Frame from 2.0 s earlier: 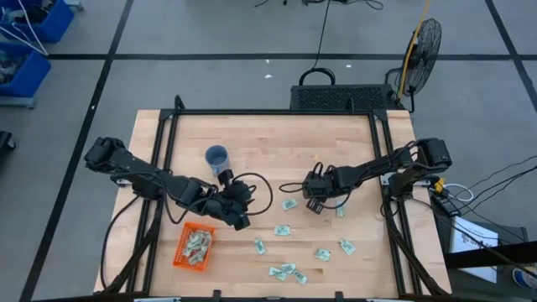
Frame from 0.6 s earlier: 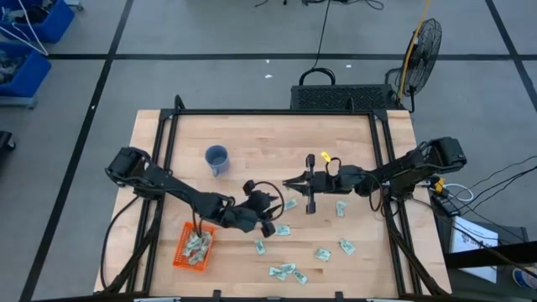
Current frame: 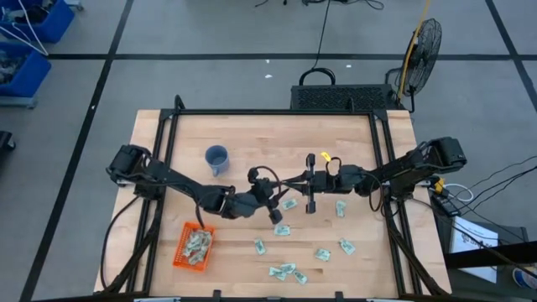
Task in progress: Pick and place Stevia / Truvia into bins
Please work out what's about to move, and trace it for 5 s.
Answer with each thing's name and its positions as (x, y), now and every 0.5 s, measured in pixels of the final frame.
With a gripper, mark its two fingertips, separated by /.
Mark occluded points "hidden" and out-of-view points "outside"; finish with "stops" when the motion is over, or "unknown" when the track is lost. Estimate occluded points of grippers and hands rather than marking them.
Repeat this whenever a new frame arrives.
robot's left gripper: (286, 182)/(289, 188) (289, 182)/(293, 189) (289, 183)/(292, 190) (290, 186)/(291, 186) (290, 187)/(290, 187) (269, 191)/(269, 191) (206, 236)/(206, 236) (190, 256)/(191, 257) (193, 254)/(194, 255) (191, 252)/(195, 257) (199, 245)/(204, 251)
robot's right gripper: (283, 182)/(283, 182) (282, 184)/(283, 184) (282, 184)/(282, 183) (282, 185)/(283, 182) (282, 188)/(283, 179) (287, 189)/(287, 179) (289, 190)/(289, 179) (289, 190)/(289, 180) (289, 190)/(289, 180) (289, 190)/(289, 180) (288, 199)/(287, 189)

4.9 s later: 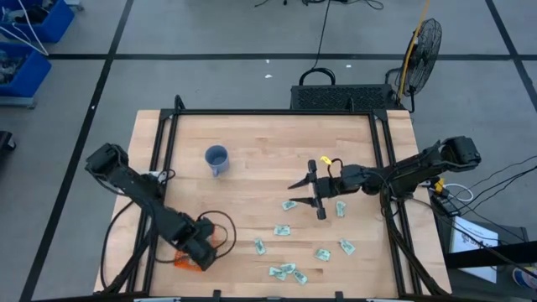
green and white sweetener packet: (340, 209) hidden hidden hidden hidden (324, 202) (297, 194) (268, 197) (261, 192) (261, 194) hidden
robot's left gripper: (194, 248)/(200, 255) (237, 222)/(239, 228) (252, 193)/(255, 198) (253, 191)/(255, 196) (253, 191)/(255, 196) (253, 191)/(255, 196) (253, 190)/(256, 195) (255, 190)/(257, 196) (257, 194)/(259, 199) (259, 192)/(260, 197) (262, 194)/(264, 199)
robot's right gripper: (289, 198)/(288, 188) (292, 203)/(291, 194) (310, 199)/(311, 191) (336, 208)/(337, 201) (338, 205)/(341, 199) (331, 200)/(331, 200) (297, 188)/(297, 188) (267, 192)/(267, 192) (261, 188)/(261, 188) (261, 189)/(261, 189) (259, 193)/(259, 193)

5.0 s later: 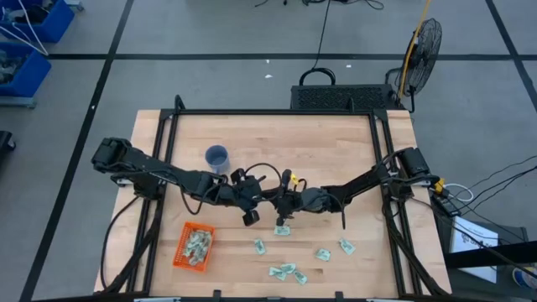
robot's left gripper: (262, 194)/(264, 199) (262, 196)/(263, 197) (247, 200)/(247, 200) (210, 226)/(210, 226) (191, 262)/(192, 263) (201, 255)/(202, 257) (199, 257)/(201, 259) (203, 237)/(205, 242) (226, 211)/(229, 216) (238, 198)/(240, 202) (242, 191)/(244, 195)
robot's right gripper: (259, 193)/(259, 193) (259, 194)/(259, 192) (261, 205)/(262, 195) (262, 204)/(263, 194) (261, 196)/(261, 187) (258, 198)/(258, 188) (258, 198)/(258, 188) (263, 200)/(263, 191) (286, 210)/(286, 201) (288, 211)/(288, 202) (287, 204)/(287, 203)

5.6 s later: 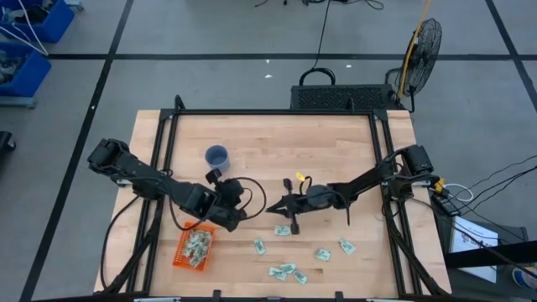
robot's left gripper: (240, 185)/(243, 189) (229, 162)/(233, 166) (219, 153)/(223, 157) (219, 156)/(223, 160) (220, 157)/(223, 161) (223, 162)/(227, 166) (226, 164)/(229, 168) (228, 162)/(232, 166) (228, 158)/(231, 161) stops
robot's right gripper: (266, 210)/(266, 210) (242, 222)/(242, 222) (216, 234)/(216, 234) (203, 235)/(203, 233) (204, 236)/(202, 229) (235, 235)/(233, 231) (301, 233)/(300, 229) (343, 246)/(346, 241) (340, 245)/(342, 241) (342, 239)/(343, 236) (335, 234)/(335, 234)

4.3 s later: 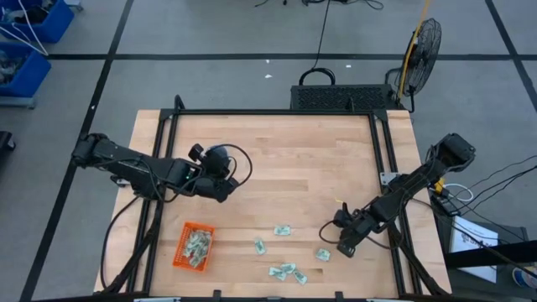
green and white sweetener packet: hidden hidden hidden hidden (217, 227) (202, 237) (197, 234) stops
robot's left gripper: (227, 156)/(231, 160) (227, 156)/(231, 160) (227, 156)/(231, 160) (227, 156)/(231, 160) (221, 153)/(225, 157) (214, 134)/(218, 137) (213, 131)/(217, 134) (215, 136)/(219, 140) (219, 150)/(223, 154) (237, 193)/(239, 197) (253, 227)/(254, 232)
robot's right gripper: (342, 242)/(344, 237) (342, 237)/(342, 237) (308, 226)/(308, 225) (261, 221)/(261, 220) (219, 226)/(219, 225) (203, 235)/(203, 235) (200, 234)/(199, 232) (200, 235)/(199, 224) (225, 238)/(223, 229) (281, 220)/(279, 211) (305, 196)/(305, 188)

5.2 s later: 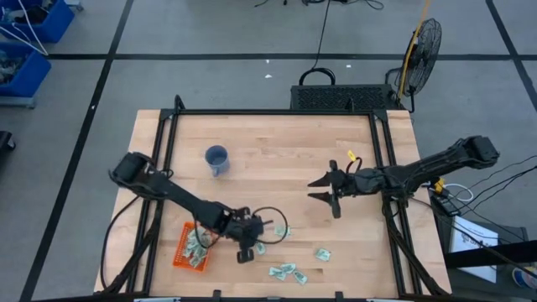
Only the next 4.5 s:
green and white sweetener packet: (259, 246) (259, 246) (259, 245) (258, 245) (246, 245) (225, 245) (205, 246) (202, 244) hidden (200, 247)
robot's left gripper: (257, 237)/(257, 241) (258, 238)/(258, 243) (257, 235)/(257, 240) (254, 236)/(254, 241) (252, 236)/(252, 236) (208, 228)/(208, 228) (186, 249)/(186, 250) (191, 243)/(194, 248) (223, 235)/(224, 240) (256, 227)/(256, 231)

